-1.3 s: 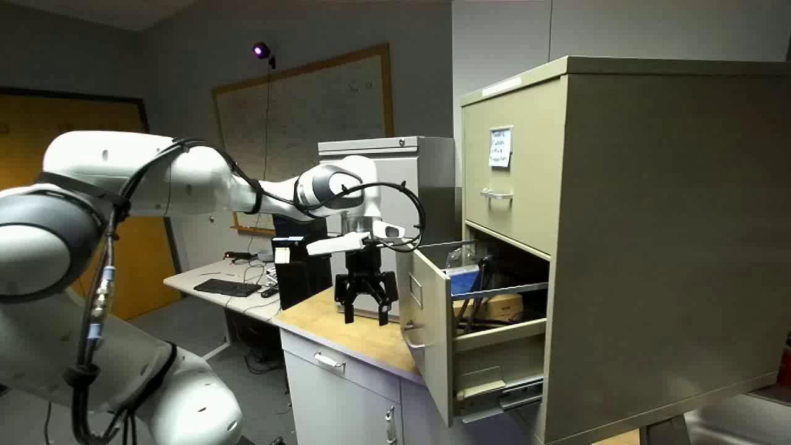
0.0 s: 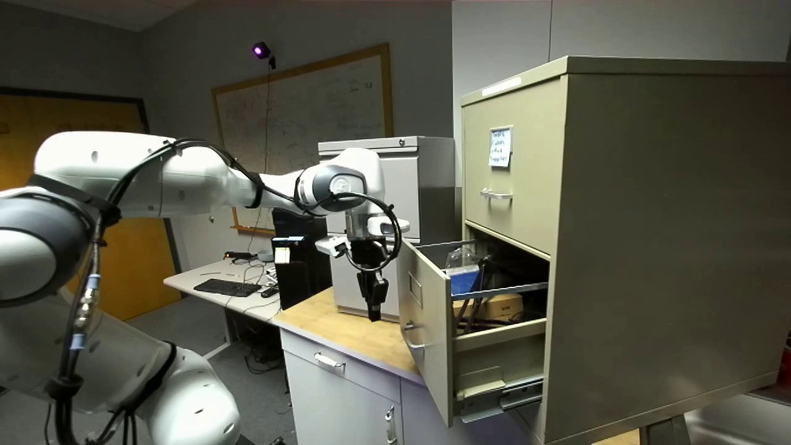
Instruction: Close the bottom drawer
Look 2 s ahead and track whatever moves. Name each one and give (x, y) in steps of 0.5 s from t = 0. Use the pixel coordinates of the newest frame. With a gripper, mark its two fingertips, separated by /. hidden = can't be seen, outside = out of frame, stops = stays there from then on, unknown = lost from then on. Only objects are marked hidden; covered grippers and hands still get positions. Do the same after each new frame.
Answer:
beige metal file drawer: (467, 324) (467, 324) (471, 323) (486, 317) (494, 314)
gripper: (377, 323)/(374, 321) (392, 305)/(392, 305) (413, 286)/(413, 285) (441, 280)/(441, 279) (479, 273)/(479, 273)

